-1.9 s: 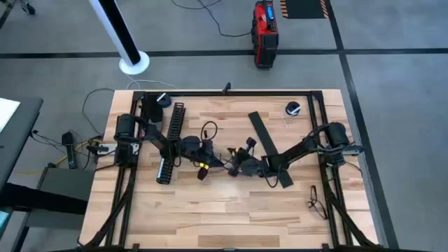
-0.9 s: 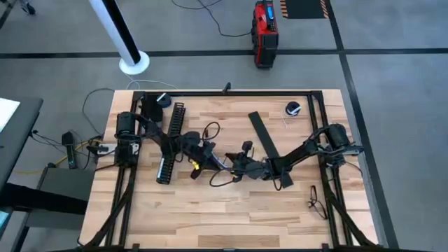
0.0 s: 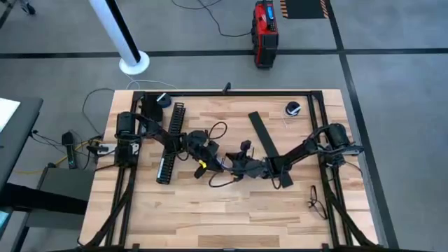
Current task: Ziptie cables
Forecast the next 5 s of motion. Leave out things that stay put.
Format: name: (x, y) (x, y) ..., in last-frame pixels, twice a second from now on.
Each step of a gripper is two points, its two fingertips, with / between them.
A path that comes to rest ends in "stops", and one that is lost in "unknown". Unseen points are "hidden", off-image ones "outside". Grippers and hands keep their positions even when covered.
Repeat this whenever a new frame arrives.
right gripper: (223, 168)/(224, 167) (223, 168)/(224, 167) (223, 167)/(224, 166) (223, 167)/(225, 166) (224, 167)/(225, 165) (224, 167)/(225, 164) (225, 163)/(226, 158) (226, 157)/(228, 151) (234, 153)/(235, 147) (235, 150)/(237, 140) (235, 146)/(237, 137)

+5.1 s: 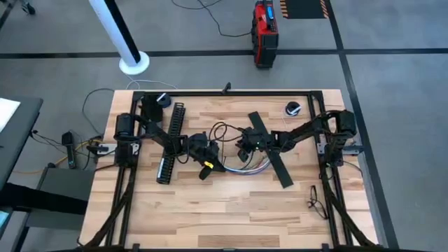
right gripper: (235, 146)/(237, 137) (231, 144)/(234, 136) (227, 142)/(230, 136) (224, 143)/(227, 137) (222, 146)/(226, 141) (220, 149)/(224, 146) (221, 153)/(224, 150) (223, 155)/(225, 153) stops

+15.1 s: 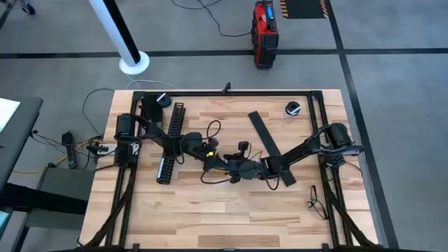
right gripper: (223, 162)/(224, 156) (223, 161)/(224, 157) (224, 162)/(225, 157) (225, 162)/(226, 158) (225, 163)/(227, 159) (225, 163)/(227, 160) (225, 164)/(226, 161) (225, 165)/(226, 162) (225, 164)/(227, 158) (227, 164)/(229, 155) (230, 156)/(233, 149)

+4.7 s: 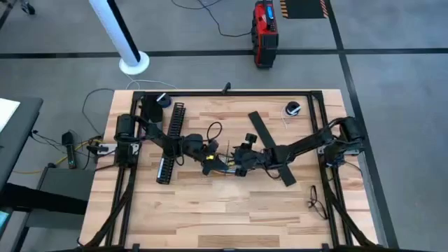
right gripper: (227, 164)/(231, 154) (232, 150)/(234, 145) (232, 153)/(234, 150) (228, 154)/(230, 151) stops

